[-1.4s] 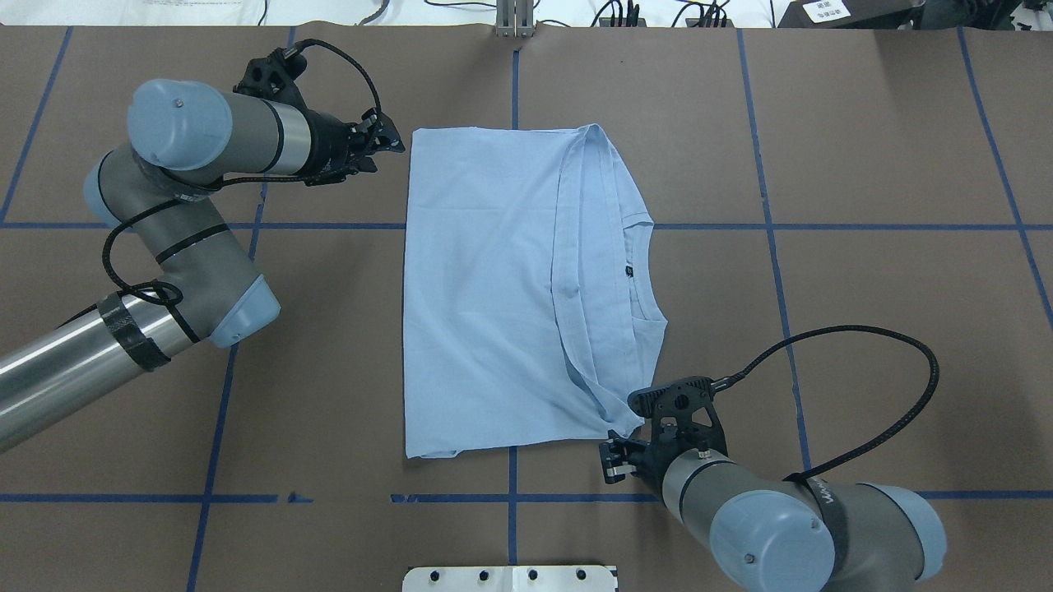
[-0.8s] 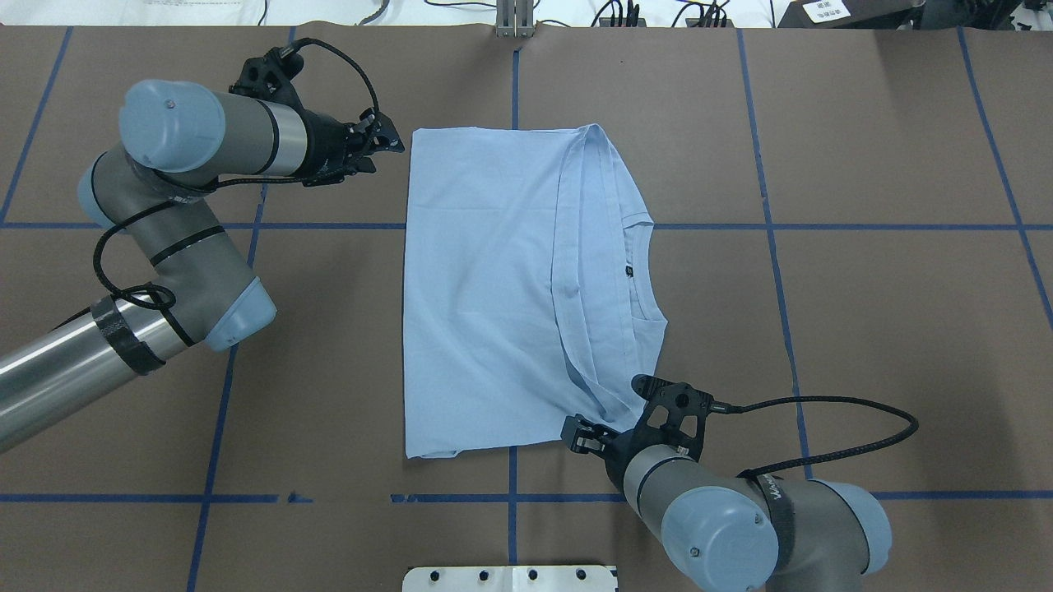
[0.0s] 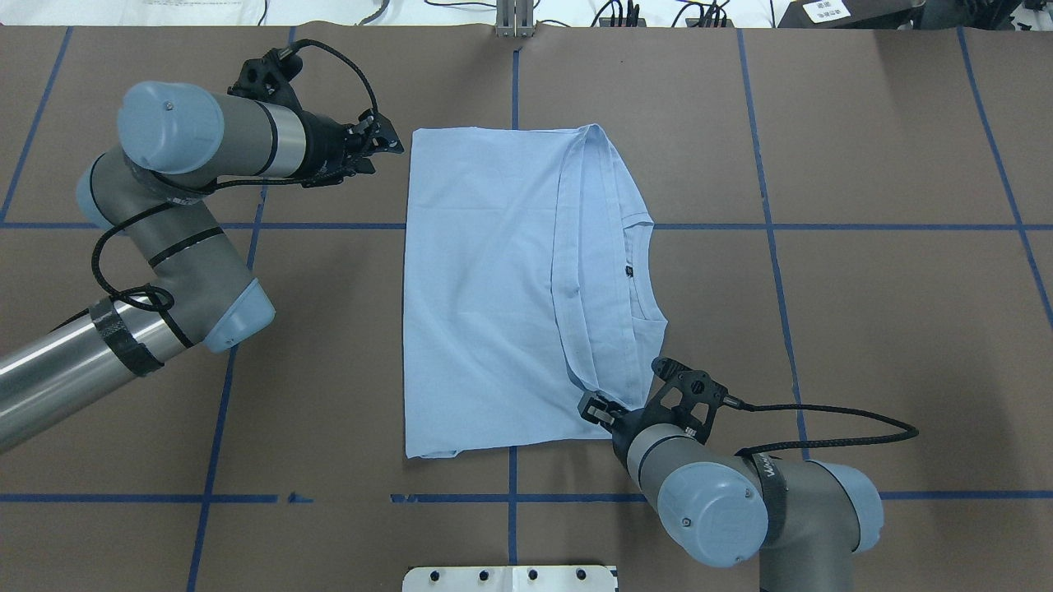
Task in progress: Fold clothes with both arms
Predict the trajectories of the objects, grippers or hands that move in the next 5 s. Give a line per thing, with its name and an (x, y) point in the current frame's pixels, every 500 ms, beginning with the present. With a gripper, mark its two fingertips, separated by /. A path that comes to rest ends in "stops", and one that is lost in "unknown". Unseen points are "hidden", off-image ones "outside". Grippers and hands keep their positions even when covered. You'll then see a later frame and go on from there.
robot's left gripper: (373, 167)/(400, 148) (373, 166)/(400, 148) (373, 167)/(400, 148) (373, 166)/(400, 148) (373, 166)/(400, 148) (368, 170)/(395, 151) (398, 258)/(421, 234) (412, 404)/(437, 379) (414, 450)/(440, 427) (418, 472)/(443, 449) (426, 477)/(444, 461)
robot's right gripper: (594, 399)/(636, 420) (601, 400)/(636, 417) (601, 399)/(644, 420) (604, 400)/(644, 420) (622, 408)/(626, 410) (622, 406)/(625, 407) (630, 406)/(632, 407) (642, 410)/(645, 411) stops

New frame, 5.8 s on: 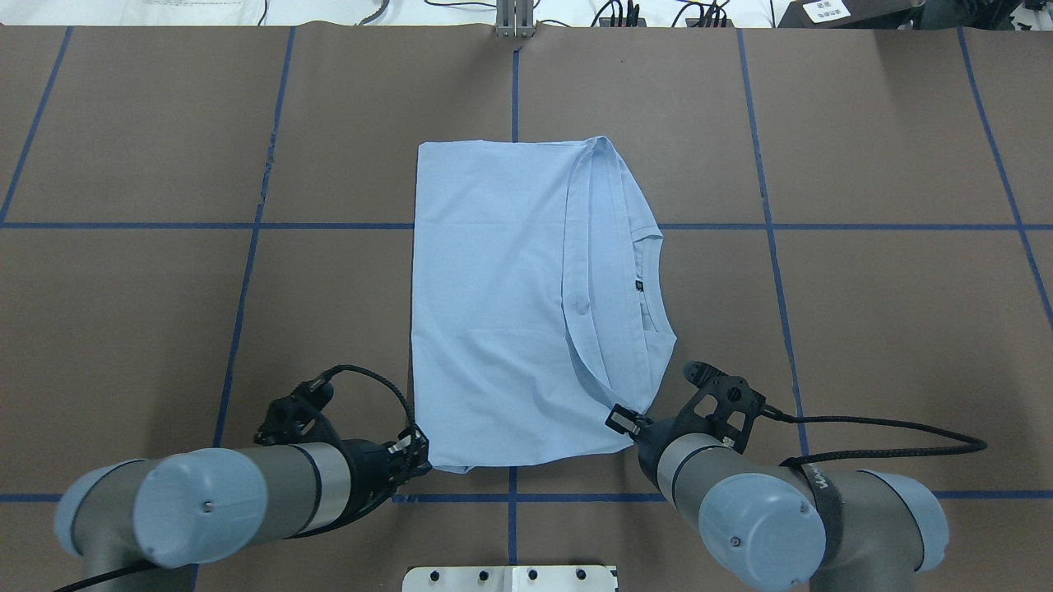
light blue shirt: (531, 306) (527, 336) (524, 329) (523, 300) (522, 270) (512, 248) stops
robot's left gripper: (428, 465)/(429, 464) (409, 478)/(410, 477) (406, 377)/(406, 377) (401, 228)/(402, 227) (401, 176)/(402, 176) (393, 132)/(395, 132) (355, 76)/(397, 51) (261, 80)/(317, 69) (10, 21)/(72, 38) outside outside
robot's right gripper: (634, 419)/(636, 420) (623, 451)/(625, 453) (615, 378)/(618, 380) (626, 259)/(628, 261) (618, 209)/(620, 211) (607, 149)/(619, 160) (606, 66)/(655, 100) (712, 52)/(765, 79) (917, 42)/(977, 52) outside outside

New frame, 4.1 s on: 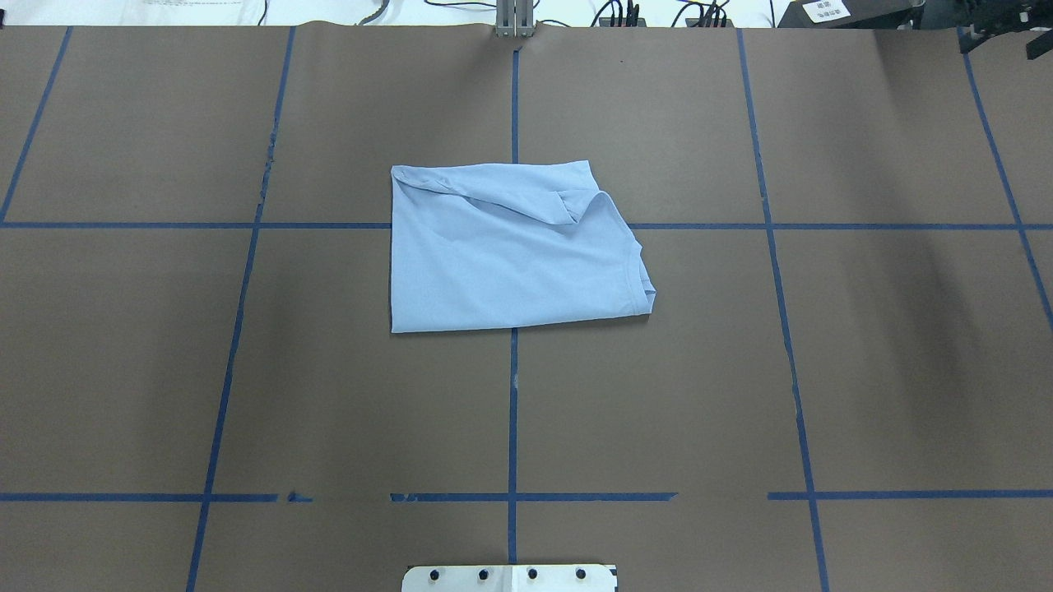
robot's right gripper: (967, 48)/(1028, 53) outside outside outside outside outside outside outside outside outside outside

